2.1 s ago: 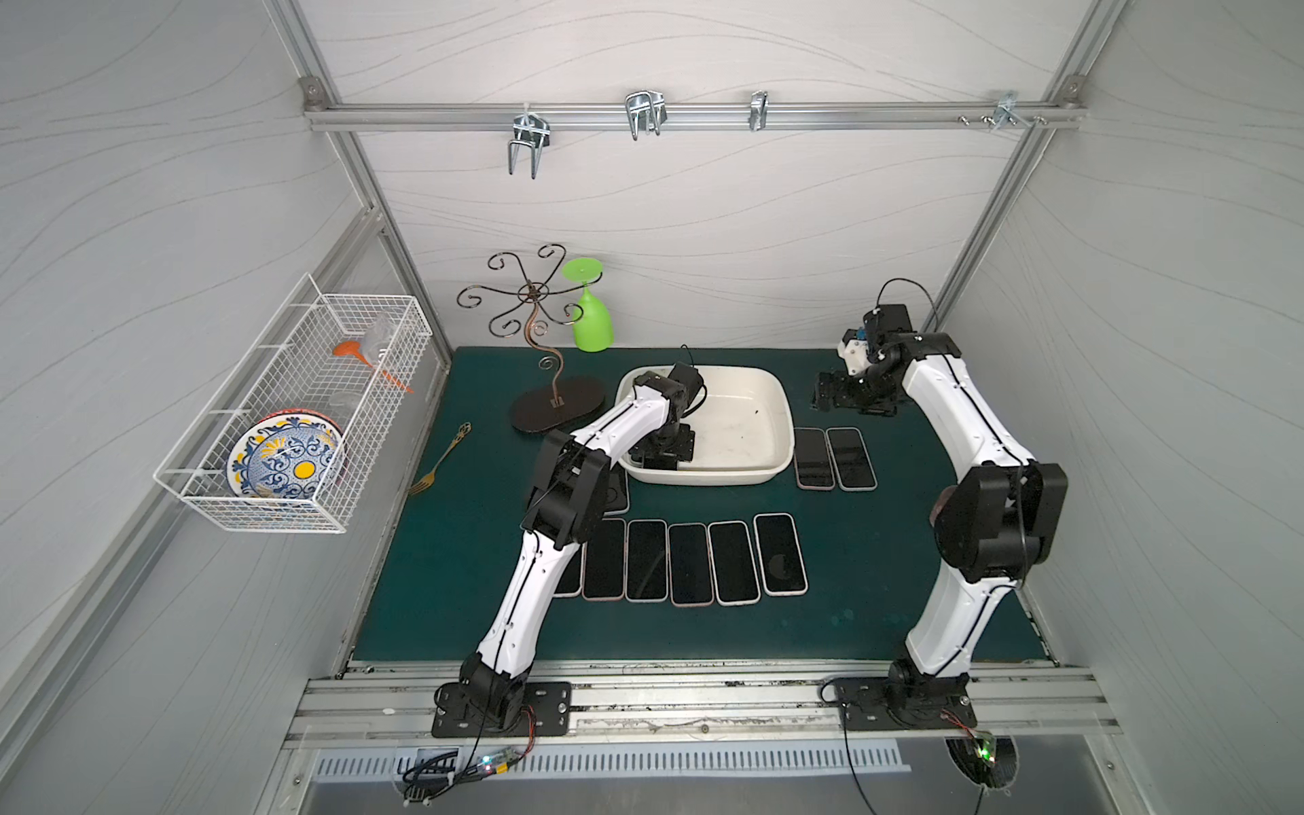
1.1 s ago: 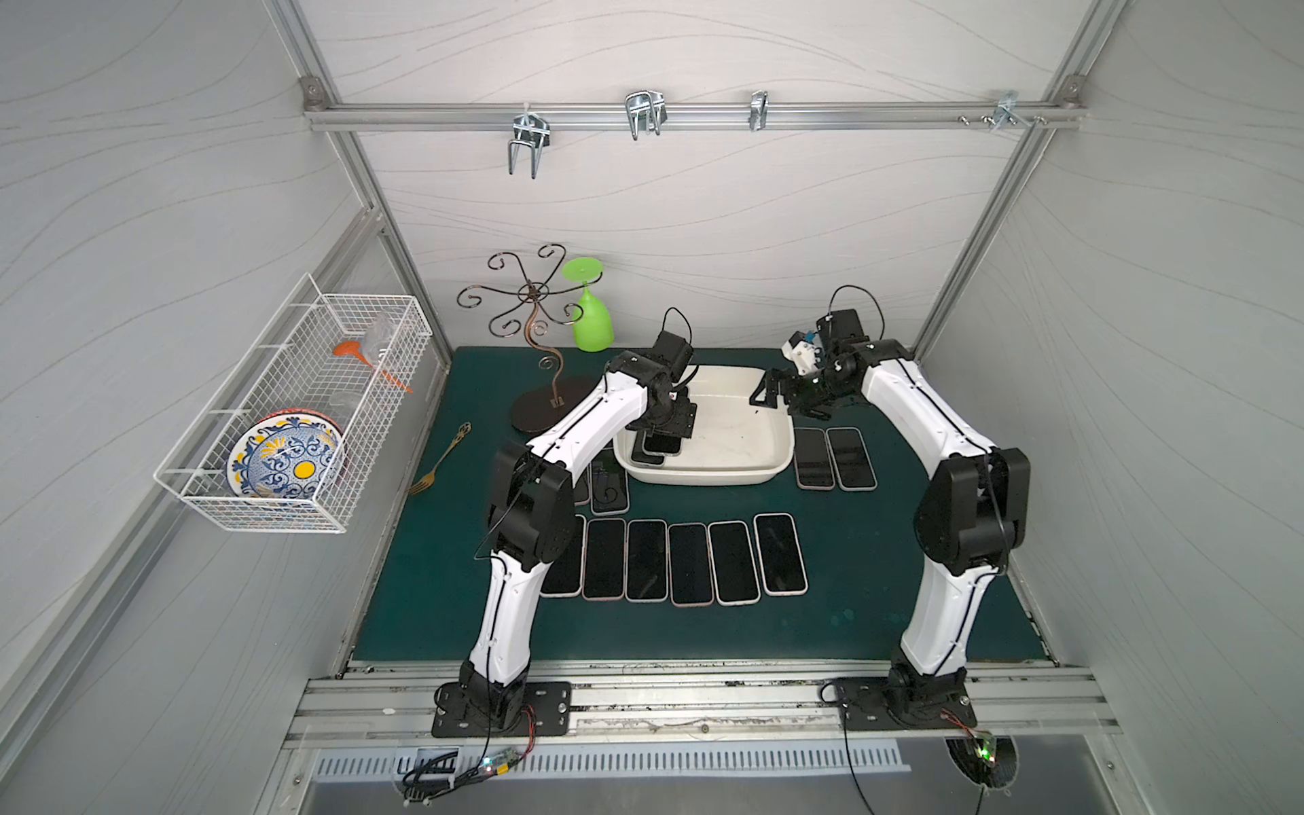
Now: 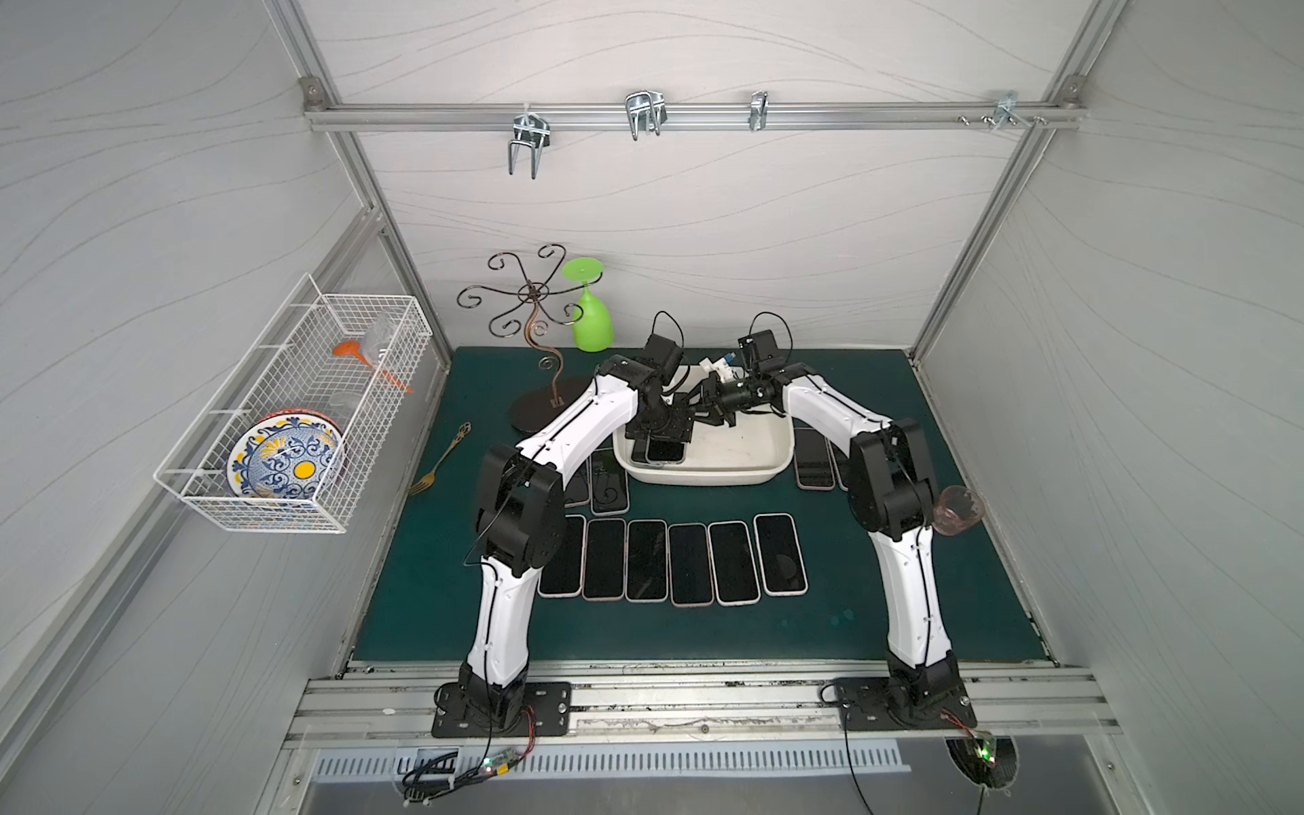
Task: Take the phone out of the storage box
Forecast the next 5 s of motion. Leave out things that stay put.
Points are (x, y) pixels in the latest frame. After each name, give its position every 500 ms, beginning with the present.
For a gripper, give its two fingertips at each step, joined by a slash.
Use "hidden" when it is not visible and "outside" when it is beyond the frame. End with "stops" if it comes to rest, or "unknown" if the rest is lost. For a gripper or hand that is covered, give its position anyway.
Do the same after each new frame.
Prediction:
black smartphone: (668, 432) (671, 431) (697, 429) (782, 475) (819, 519) (817, 540) stops
left gripper: (640, 436)/(689, 438) (650, 427)/(687, 420) (658, 403)/(680, 392) (655, 402)/(672, 391) (652, 418)/(670, 406) (652, 426)/(670, 416) (652, 426)/(670, 416) (648, 429)/(667, 419) (642, 431)/(670, 426) (639, 435)/(682, 438) (643, 454)/(687, 456)
right gripper: (685, 401)/(697, 420) (686, 405)/(694, 420) (712, 404)/(717, 416) (795, 443)/(799, 457) (827, 482)/(832, 495) (821, 499)/(827, 511) (822, 504)/(828, 518) (821, 498)/(826, 518) (827, 467)/(828, 493) (834, 417)/(829, 447) (802, 413)/(793, 440)

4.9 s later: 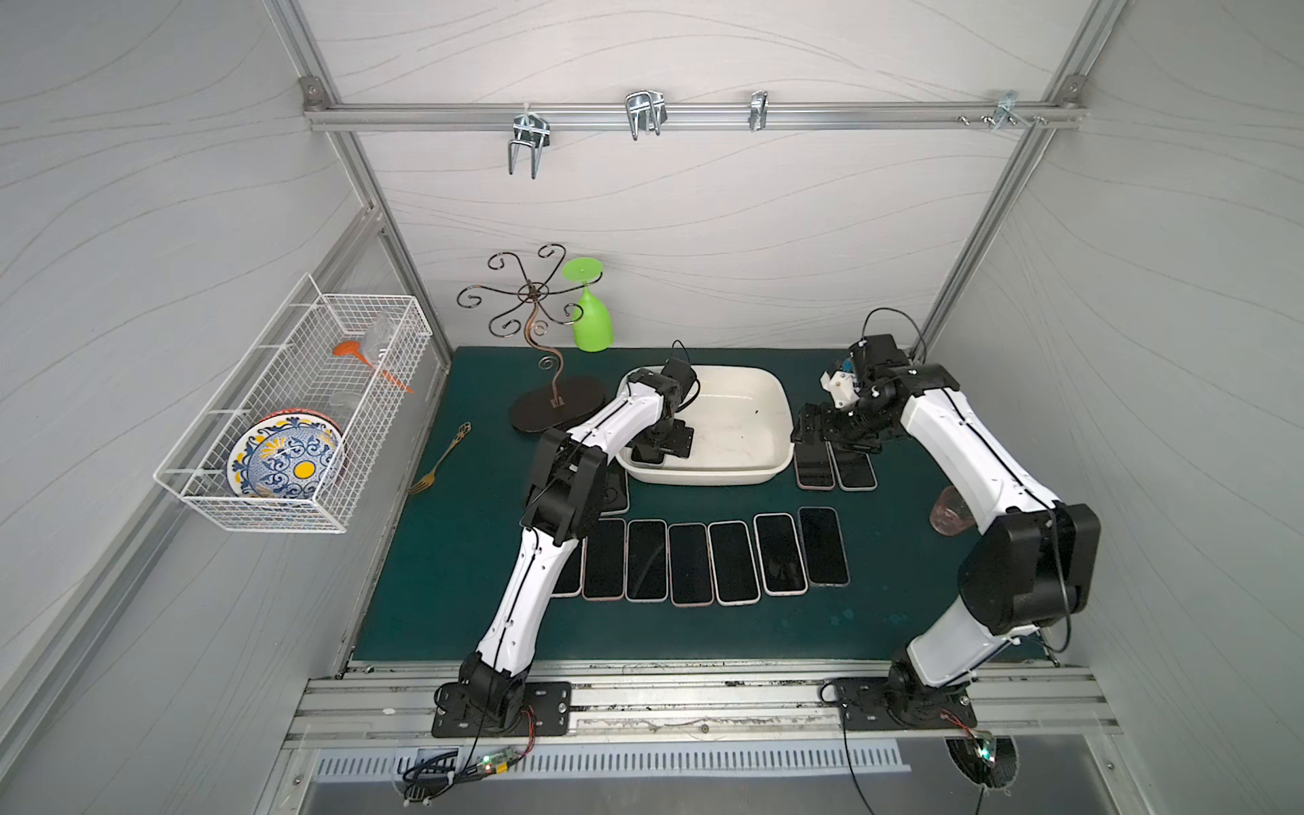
left gripper: (644, 454)/(689, 456) (642, 454)/(681, 454) (638, 422)/(678, 426) (640, 448)/(687, 452) (639, 448)/(681, 451) (638, 447)/(677, 449) (636, 445)/(683, 448) (634, 436)/(681, 438) stops
right gripper: (805, 414)/(797, 440) (790, 412)/(780, 438) (784, 412)/(774, 438) (770, 416)/(762, 442) (769, 417)/(760, 444) (768, 418)/(758, 446) (767, 418)/(758, 448) (766, 421)/(758, 452) (765, 423)/(758, 454) (764, 425)/(758, 456) (759, 416)/(750, 446)

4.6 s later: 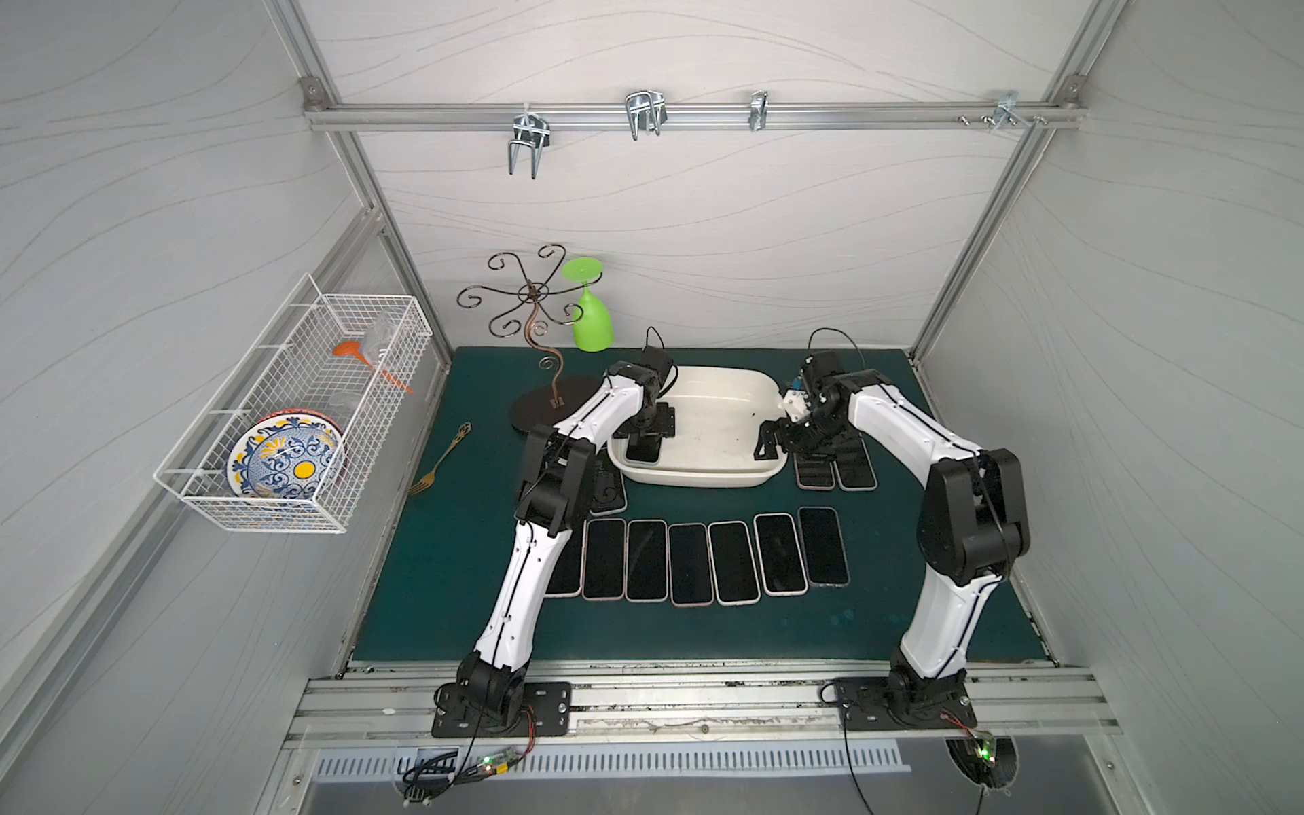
black smartphone: (646, 436) (647, 434) (649, 432) (650, 428) (655, 421) (672, 421) (683, 422) (690, 423) (715, 420) (786, 392) (797, 395)
left gripper: (626, 434)/(672, 436) (626, 434)/(673, 435) (626, 434)/(674, 435) (624, 431)/(673, 431) (626, 423)/(677, 421) (645, 423)/(693, 418) (657, 422)/(701, 415) (665, 421)/(706, 412) (684, 406)/(710, 392) (593, 394)/(610, 378) (537, 470)/(560, 454)
right gripper: (764, 426)/(758, 456) (758, 413)/(749, 443) (752, 401)/(739, 430) (748, 393)/(730, 422) (769, 387)/(749, 414) (722, 388)/(738, 412) (709, 391)/(727, 410) (709, 394)/(720, 409) (729, 391)/(734, 402) (798, 365)/(802, 375) (810, 370)/(814, 380)

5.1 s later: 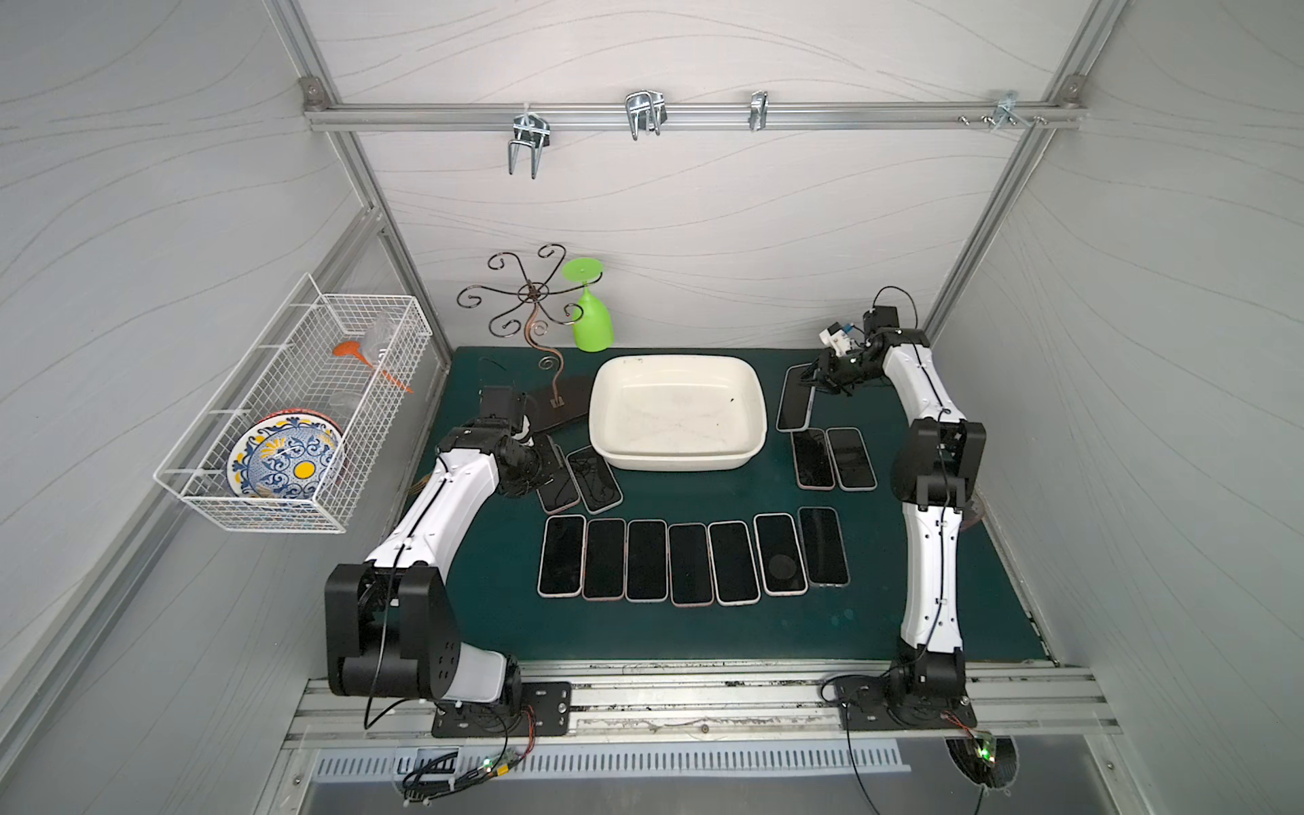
left gripper: (530, 489)/(554, 473) (531, 488)/(555, 472) (532, 487)/(556, 471) (532, 487)/(556, 471) (528, 497)/(554, 481) (528, 497)/(554, 481) (526, 499)/(554, 483) (526, 499)/(554, 483) (524, 502)/(553, 485) (513, 511)/(542, 491) (498, 511)/(526, 491)
right gripper: (809, 373)/(813, 383) (814, 374)/(819, 384) (819, 375)/(825, 385) (823, 365)/(833, 387) (833, 379)/(846, 399) (829, 371)/(833, 391) (833, 379)/(835, 399) (826, 375)/(827, 395) (826, 374)/(823, 393) (839, 350)/(837, 369) (842, 341)/(842, 361)

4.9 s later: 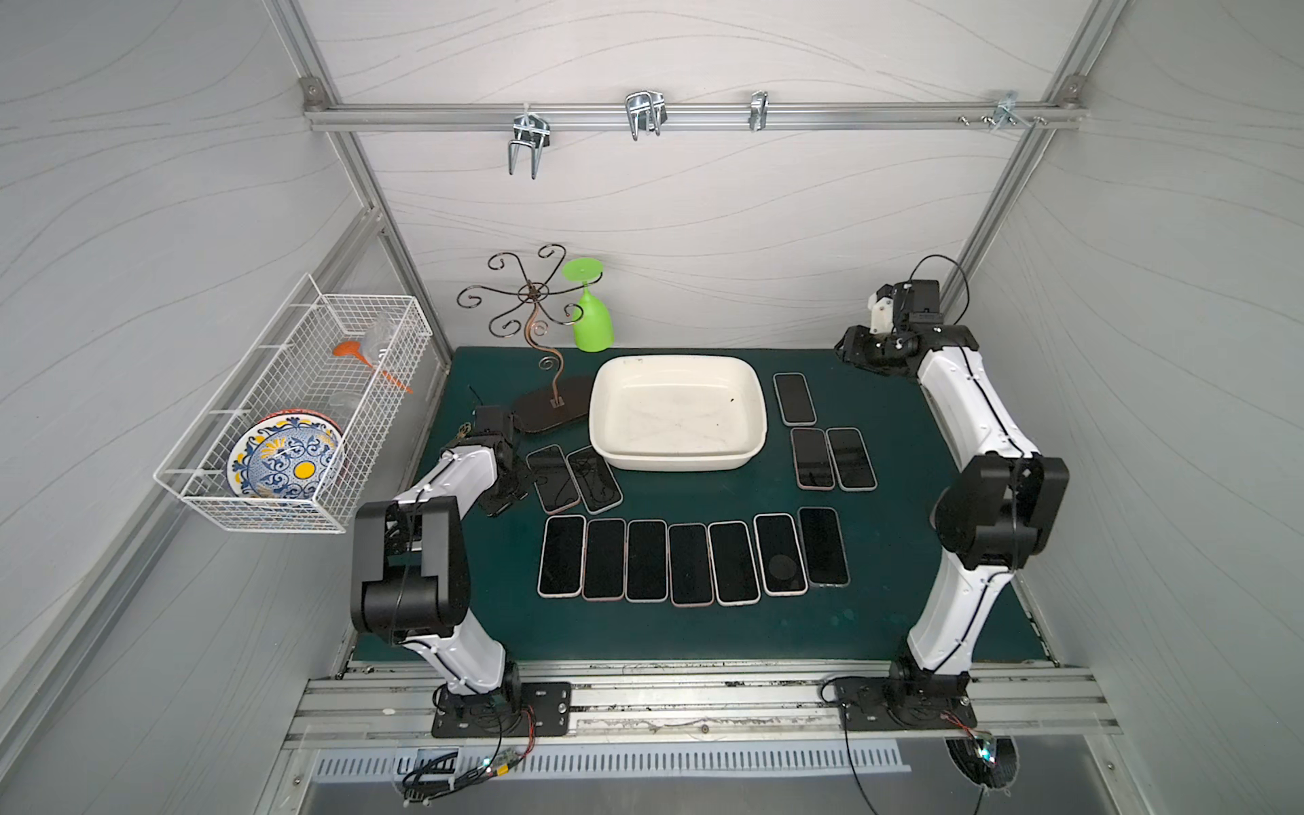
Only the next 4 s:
white storage box: (678, 412) (678, 412) (682, 412) (698, 410) stops
black smartphone: (552, 479) (552, 479) (556, 478) (572, 474) stops
left gripper: (497, 513)/(526, 493) (504, 495)/(531, 476) (513, 481)/(542, 463) (533, 472)/(563, 451) (528, 465)/(561, 442) (521, 479)/(551, 459) (522, 498)/(547, 481) (532, 500)/(551, 481) (536, 501)/(553, 481)
right gripper: (841, 338)/(841, 359) (848, 358)/(848, 380) (851, 375)/(851, 397) (851, 380)/(851, 403) (848, 393)/(845, 416) (847, 438)/(845, 462) (844, 479)/(846, 503) (832, 471)/(833, 494) (826, 469)/(828, 491)

